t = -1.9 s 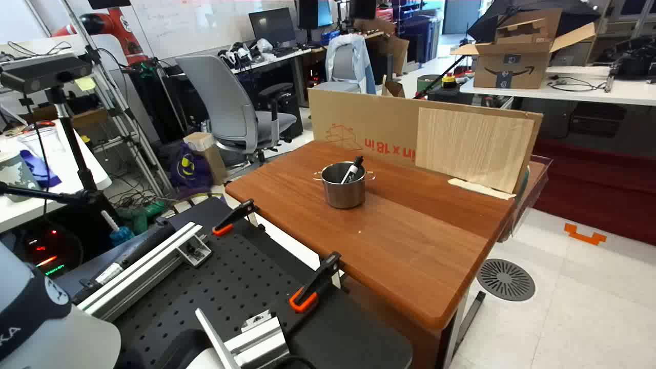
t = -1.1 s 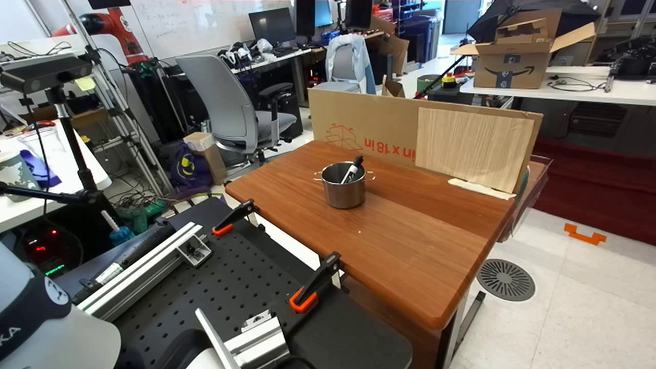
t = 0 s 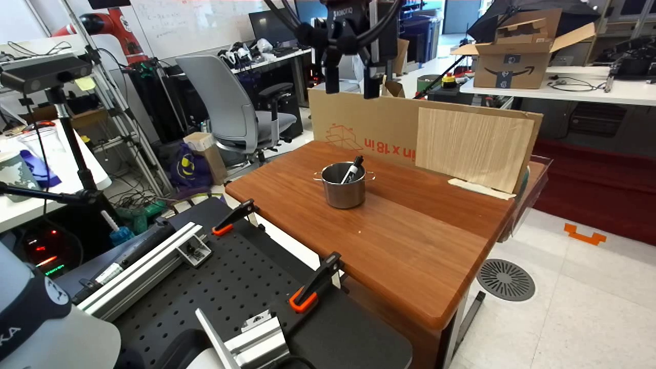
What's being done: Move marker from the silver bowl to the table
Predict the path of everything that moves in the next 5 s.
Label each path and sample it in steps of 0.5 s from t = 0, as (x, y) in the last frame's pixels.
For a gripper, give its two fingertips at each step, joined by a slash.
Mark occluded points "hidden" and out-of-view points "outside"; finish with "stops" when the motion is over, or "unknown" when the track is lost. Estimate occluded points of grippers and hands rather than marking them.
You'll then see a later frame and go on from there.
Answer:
gripper: (372, 97)/(335, 93) (368, 126)/(336, 121) (371, 144)/(338, 141) (375, 155)/(344, 152) (376, 157)/(347, 154) (374, 163)/(357, 161) (368, 162)/(367, 162) (372, 163)/(367, 162) (378, 165)/(357, 162) (376, 168)/(351, 164) (371, 166)/(358, 164)

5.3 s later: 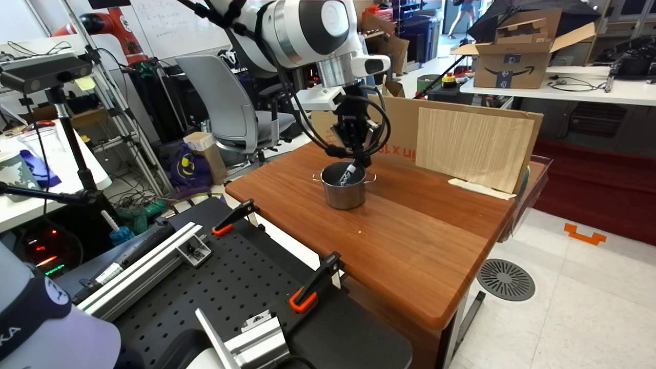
black and white marker: (346, 176) (346, 176) (349, 158) (343, 131) (320, 131) (304, 153) (303, 166) (303, 171) (306, 175) (310, 180) (315, 185)
gripper: (368, 166)/(362, 165) (368, 165)/(363, 164) (372, 148)/(367, 147) (371, 104)/(366, 103) (341, 115)/(337, 114) (324, 139)/(320, 138) (323, 154)/(319, 153) (329, 163)/(325, 162) (333, 169)/(329, 168) (339, 168)/(326, 167) (342, 165)/(321, 163)

